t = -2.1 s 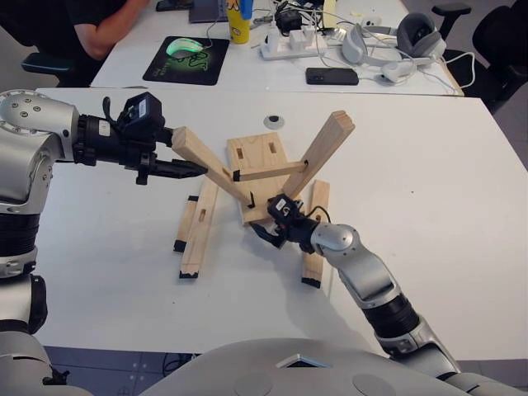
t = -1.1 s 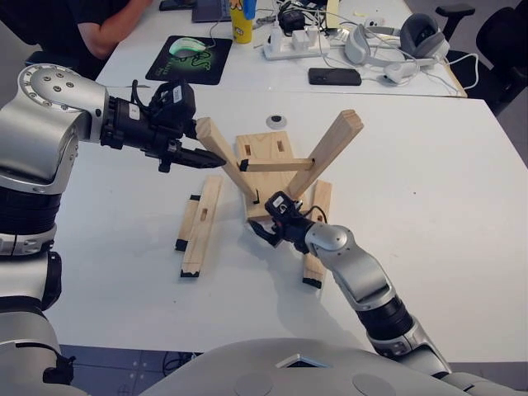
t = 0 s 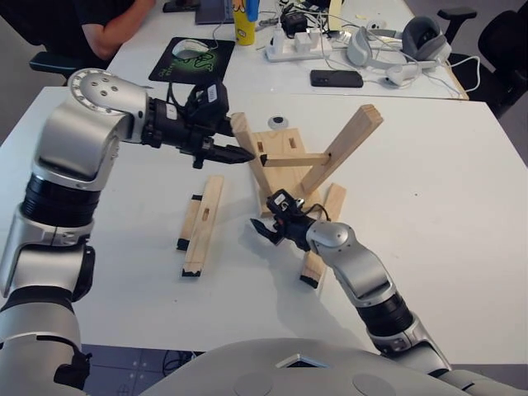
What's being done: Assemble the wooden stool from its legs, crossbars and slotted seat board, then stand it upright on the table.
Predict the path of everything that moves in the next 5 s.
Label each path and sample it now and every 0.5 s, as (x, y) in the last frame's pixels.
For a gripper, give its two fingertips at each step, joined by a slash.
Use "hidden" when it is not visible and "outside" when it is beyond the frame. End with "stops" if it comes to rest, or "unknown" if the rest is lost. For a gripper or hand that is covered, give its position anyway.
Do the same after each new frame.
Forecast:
slotted wooden seat board: (285, 171) (287, 171) (281, 169) (283, 169) (284, 169) (291, 166) (294, 168) (295, 169) (295, 170) (297, 172) (301, 174)
wooden stool leg: (251, 153) (252, 155) (248, 153) (251, 153) (253, 152) (263, 149) (266, 152) (267, 153) (267, 154) (271, 155) (282, 154)
wooden stool leg: (344, 148) (346, 145) (343, 144) (346, 144) (348, 143) (355, 137) (360, 142) (361, 145) (361, 145) (364, 148) (371, 149)
short wooden crossbar: (295, 160) (297, 159) (295, 158) (297, 158) (298, 157) (306, 153) (310, 158) (312, 159) (312, 160) (314, 162) (320, 163)
left gripper: (255, 157)/(250, 133) (257, 158)/(252, 134) (253, 157)/(247, 134) (256, 156)/(250, 133) (258, 154)/(253, 131) (268, 152)/(263, 129) (272, 156)/(267, 133) (273, 157)/(268, 134) (273, 157)/(268, 134) (276, 157)/(273, 134) (289, 157)/(284, 134)
right gripper: (251, 219)/(274, 200) (238, 229)/(254, 215) (245, 171)/(251, 163) (269, 151)/(274, 148) (271, 152)/(276, 149) (273, 154)/(278, 151) (291, 190)/(295, 187) (299, 192)/(303, 188) (298, 193)/(303, 190) (298, 197)/(303, 194) (301, 200)/(306, 197)

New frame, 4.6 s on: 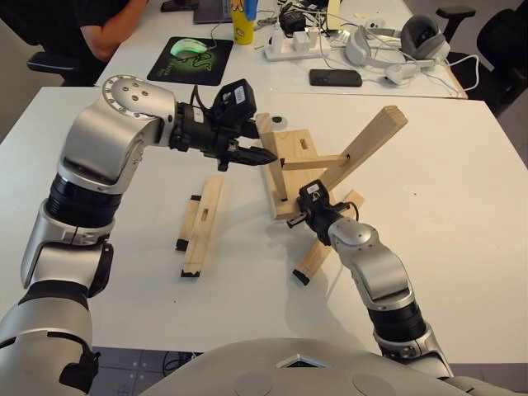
slotted wooden seat board: (298, 172) (302, 174) (298, 177) (291, 181) (285, 179) (283, 178) (281, 176) (280, 176) stops
wooden stool leg: (271, 155) (285, 154) (276, 157) (262, 162) (248, 155) (244, 152) (241, 149) (238, 148) stops
wooden stool leg: (365, 148) (372, 149) (364, 153) (351, 158) (339, 159) (336, 159) (332, 158) (330, 158) stops
short wooden crossbar: (314, 163) (322, 163) (314, 167) (303, 171) (290, 167) (287, 166) (283, 164) (281, 163) stops
left gripper: (277, 158)/(274, 134) (292, 157)/(287, 134) (281, 164)/(274, 134) (264, 174)/(254, 134) (223, 43)/(199, 14) (234, 37)/(216, 16) (244, 30)/(234, 17) (257, 38)/(252, 31) (266, 56)/(264, 51) outside (280, 35)/(276, 29)
right gripper: (298, 198)/(303, 195) (301, 201)/(306, 197) (295, 205)/(300, 201) (286, 210)/(291, 205) (276, 205)/(280, 201) (273, 204)/(278, 200) (270, 202)/(275, 198) (268, 200)/(273, 197) stops

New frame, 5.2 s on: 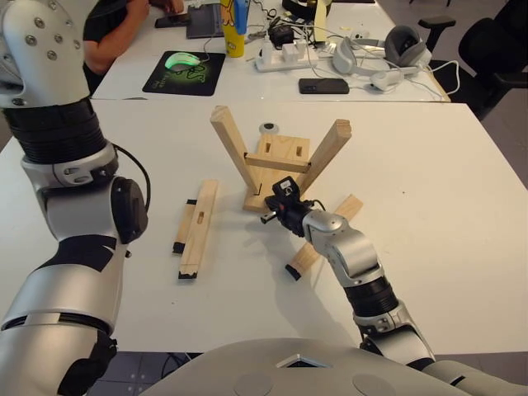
wooden stool leg: (325, 157) (324, 156) (324, 156) (323, 151) stops
left gripper: outside (290, 73)/(287, 68) (224, 17)/(219, 8) (196, 6)/(189, 2) (200, 60)/(193, 58) (195, 121)/(190, 121) (197, 137)/(192, 136) (217, 139)/(212, 137) (220, 130)/(215, 128) (214, 115)/(209, 112) (151, 106)/(146, 106)
right gripper: (265, 199)/(270, 196) (263, 198)/(268, 195) (263, 198)/(268, 195) (264, 197)/(269, 194) (255, 186)/(259, 183) (317, 178)/(321, 175) (356, 167)/(361, 165) (343, 149)/(349, 146) (338, 142)/(345, 139) (337, 142)/(344, 139) (391, 152)/(397, 149)

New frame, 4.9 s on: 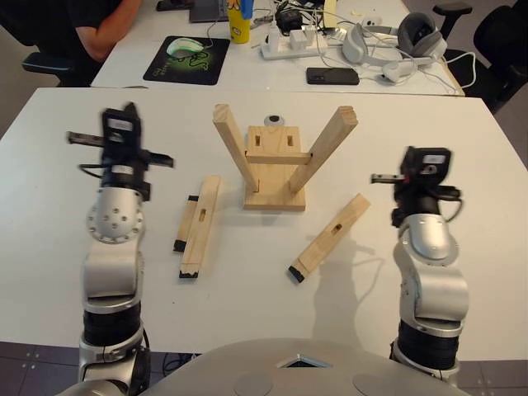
slotted wooden seat board: (274, 169) (275, 171) (276, 172) (271, 172) (265, 172) (262, 172) (262, 172) (269, 180) (280, 193) (287, 204) (278, 204)
wooden stool leg: (235, 146) (233, 144) (234, 147) (221, 137) (207, 126) (202, 120) (203, 117) (217, 117) (240, 117) (256, 118) (251, 116)
wooden stool leg: (325, 147) (324, 152) (325, 153) (298, 157) (271, 161) (257, 162) (251, 161) (271, 149) (307, 131) (336, 117) (330, 119)
short wooden crossbar: (278, 158) (277, 159) (278, 161) (259, 157) (241, 153) (232, 149) (229, 146) (244, 141) (272, 134) (294, 128) (289, 128)
wooden stool leg: (329, 238) (329, 238) (329, 238) (329, 238) (329, 238) (329, 238) (329, 238) (334, 245) (342, 257) (349, 267) (349, 267)
left gripper: (134, 103)/(130, 103) (217, 120)/(212, 117) (157, 107)/(152, 106) (158, 99)/(153, 98) (159, 90)/(154, 89) (161, 87)/(156, 86) (163, 87)/(158, 86) (162, 91)/(157, 90) (159, 96)/(154, 95) (157, 100)/(152, 99) (161, 101)/(156, 100)
right gripper: (407, 149)/(412, 147) (328, 161)/(333, 157) (323, 193)/(328, 190) (320, 178)/(325, 175) (318, 163)/(322, 160) (314, 159)/(318, 155) (309, 160)/(312, 157) (302, 171)/(305, 167) (294, 187)/(296, 183) (290, 198)/(292, 195) (302, 191)/(305, 187)

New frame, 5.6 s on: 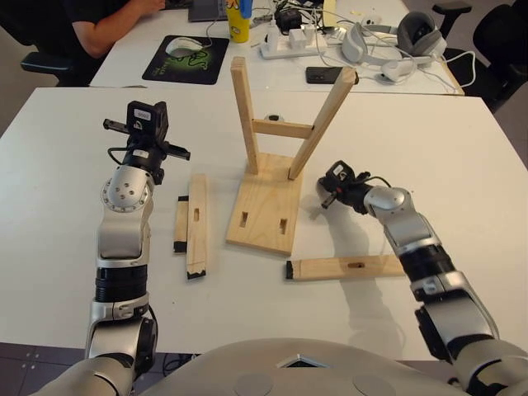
wooden stool leg: (245, 114) (232, 117) (225, 119) stops
wooden stool leg: (324, 121) (311, 120) (304, 119) stops
short wooden crossbar: (283, 129) (271, 129) (264, 130) stops
wooden stool leg: (349, 267) (349, 267) (349, 267) (349, 267) (349, 267) (349, 266) (330, 218) (322, 204) (315, 205) stops
left gripper: (165, 102)/(160, 101) (169, 102)/(164, 101) (147, 119)/(142, 118) (134, 131)/(129, 131) (141, 127)/(136, 127) (146, 121)/(141, 121) (157, 111)/(152, 111) (164, 111)/(159, 111) (145, 123)/(140, 122) (167, 199)/(161, 196) (178, 210)/(164, 207)
right gripper: (318, 181)/(321, 178) (303, 184)/(306, 181) (335, 219)/(337, 207) (366, 265)/(360, 235) (368, 283)/(358, 248) (365, 275)/(357, 250) (339, 209)/(333, 196) (331, 191)/(314, 183) (320, 156)/(309, 130) (375, 182)/(400, 171) (372, 185)/(397, 185)

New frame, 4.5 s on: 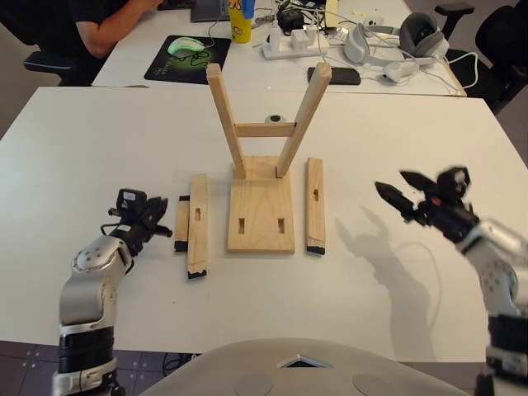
short wooden crossbar: (182, 224) (188, 225) (191, 225) (181, 220) (170, 214) (166, 211) (167, 210) (149, 171) (179, 41) (262, 51) (287, 81)
left gripper: (167, 199)/(161, 196) (178, 210)/(164, 207) (190, 225)/(175, 221) (184, 216)/(169, 212) (174, 202)/(158, 200) (170, 204)/(155, 202) (170, 215)/(157, 212) (153, 181)/(139, 177) (187, 54)/(163, 43) (263, 78)/(243, 63) (287, 107)/(269, 92)
right gripper: (375, 182)/(400, 171) (372, 185)/(397, 185) (365, 186)/(390, 189) (356, 191)/(382, 192) (348, 197)/(373, 196) (344, 193)/(370, 192) (343, 183)/(370, 183) (355, 172)/(382, 173) (384, 52)/(404, 53) (331, 14)/(350, 19) (310, 29)/(327, 31)

